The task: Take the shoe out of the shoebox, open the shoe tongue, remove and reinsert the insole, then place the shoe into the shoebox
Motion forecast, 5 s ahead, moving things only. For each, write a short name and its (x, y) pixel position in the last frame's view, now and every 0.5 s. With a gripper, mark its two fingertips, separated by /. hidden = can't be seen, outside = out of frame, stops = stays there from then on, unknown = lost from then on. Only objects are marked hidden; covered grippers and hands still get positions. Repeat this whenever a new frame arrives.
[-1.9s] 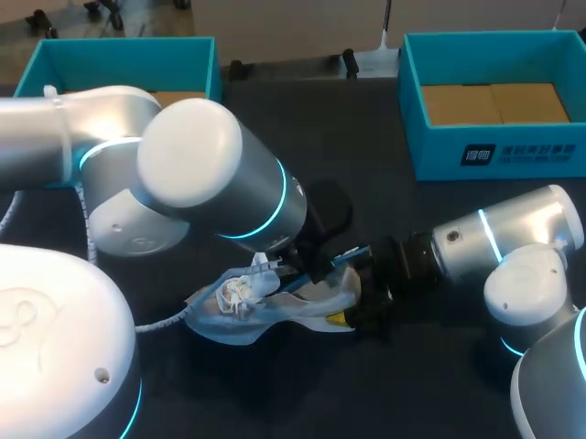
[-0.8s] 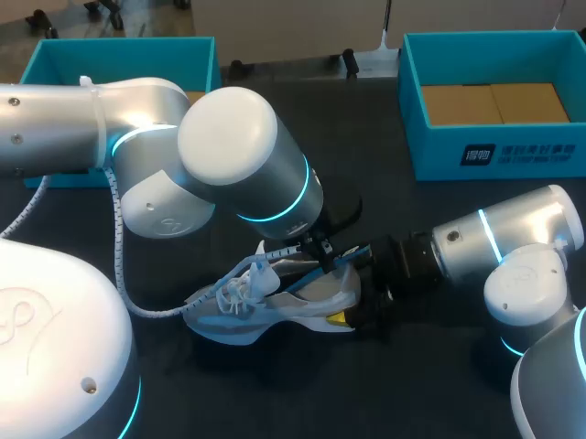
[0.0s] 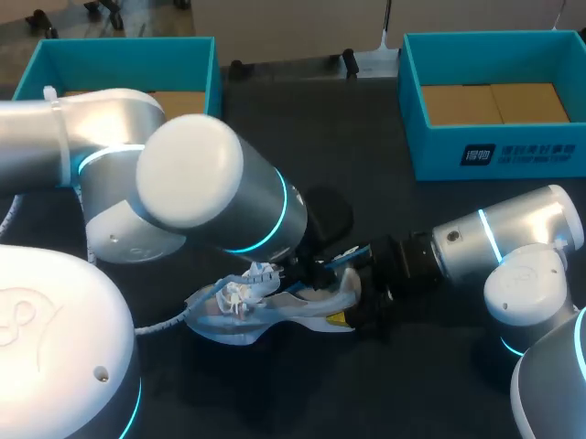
robot's left gripper: (311, 237)/(330, 273) (313, 249)/(329, 279) (317, 254)/(328, 275) (313, 257)/(326, 278) (312, 259)/(324, 278) (316, 261)/(326, 277) (320, 261)/(330, 276) (326, 264)/(328, 267) (327, 262)/(329, 265) (326, 265)/(327, 267) (323, 260)/(332, 273)

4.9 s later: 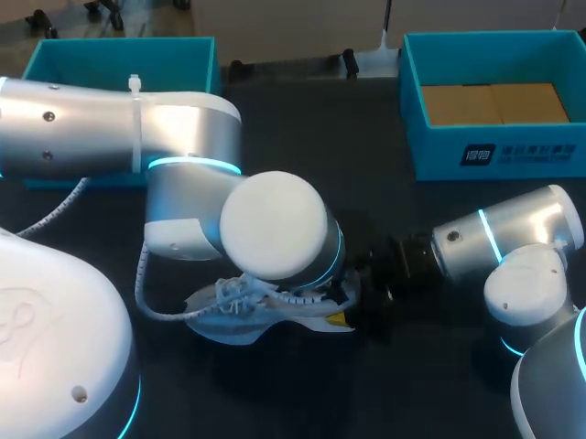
blue and black insole: (306, 278) (306, 278) (307, 277) (329, 259) (362, 207) (359, 170) (346, 139) (355, 89) (344, 86) (317, 85) (290, 84)
robot's left gripper: (323, 259)/(332, 274) (319, 262)/(326, 273) (325, 265)/(326, 268) (358, 246)/(359, 249) (390, 186)/(391, 189) (386, 128)/(387, 130) (362, 120)/(363, 122) (366, 62)/(367, 64) (362, 60)/(362, 62) (322, 5)/(321, 8) (284, 28)/(283, 30)

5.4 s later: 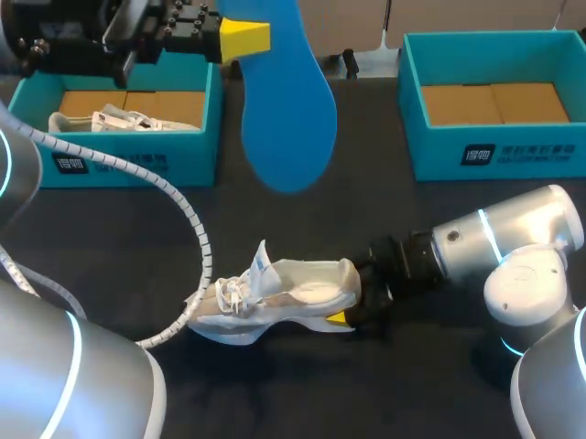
robot's right gripper: (327, 320)/(323, 283) (329, 321)/(324, 281) (345, 312)/(341, 270) (349, 291)/(346, 249) (343, 289)/(343, 246) (330, 285)/(334, 242) (333, 295)/(337, 251) (323, 285)/(325, 240) (314, 283)/(314, 241) (315, 288)/(316, 261) (315, 280)/(315, 278)

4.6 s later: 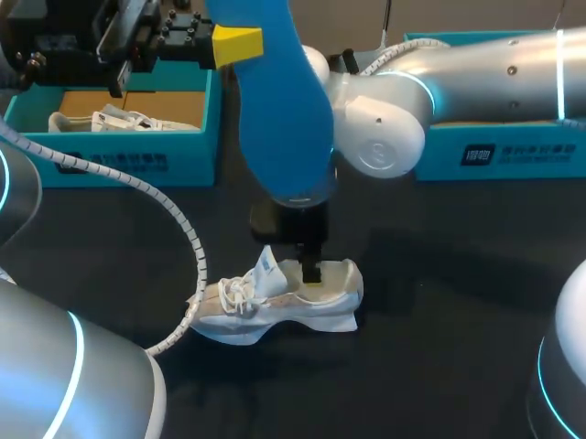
white sneaker: (277, 299) (271, 291) (266, 283) (265, 279) (276, 269) (287, 263) (293, 263) (297, 268) (302, 273) stops
robot's right gripper: (315, 286)/(315, 265) (314, 280)/(314, 278) (307, 272)/(308, 270) (307, 278)/(308, 276) (315, 278)/(318, 277) (318, 284)/(320, 284) (319, 292)/(322, 292) (326, 303)/(328, 303) (327, 303)/(331, 303) (307, 283)/(345, 286) (315, 262)/(360, 271)

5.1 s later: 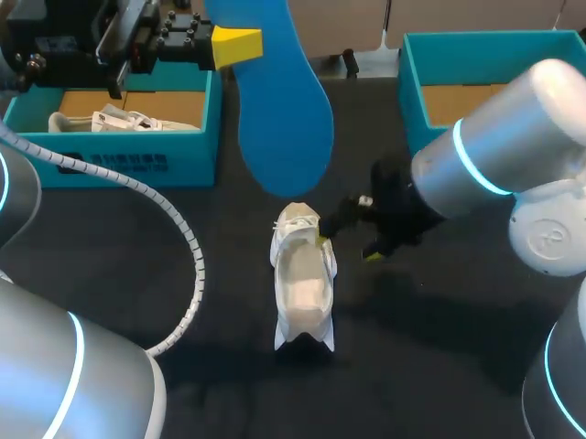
blue and black insole: (279, 88) (279, 88) (278, 88) (272, 78) (269, 76) (268, 92) (262, 101) (259, 125) (262, 148) (271, 158) (284, 170)
robot's left gripper: (262, 39)/(262, 41) (262, 39)/(262, 41) (262, 39)/(262, 42) (259, 45)/(258, 48) (261, 58)/(260, 62) (268, 99)/(268, 102) (264, 101)/(263, 104) (259, 131)/(259, 134) (259, 160)/(258, 162) (266, 166)/(266, 167) (285, 183)/(285, 184)
robot's right gripper: (317, 246)/(360, 257) (347, 217)/(380, 235) (361, 189)/(383, 214) (368, 167)/(381, 194) stops

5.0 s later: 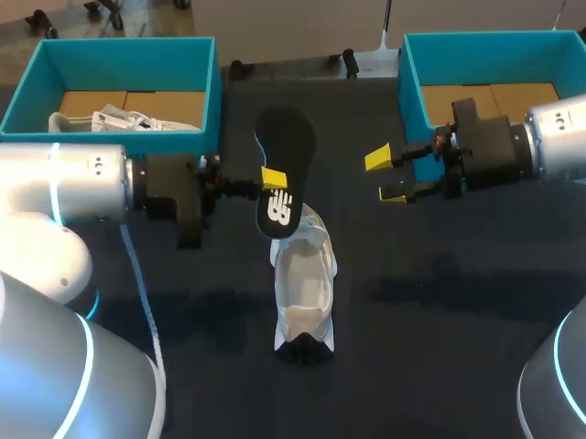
robot's right gripper: (366, 167)/(379, 194) (366, 167)/(379, 194) (366, 167)/(379, 194) (366, 165)/(379, 192) (345, 158)/(358, 189) (318, 155)/(327, 188) (298, 152)/(303, 183) (298, 157)/(300, 176) (301, 159)/(302, 175) (297, 159)/(298, 170) (297, 164)/(297, 170)

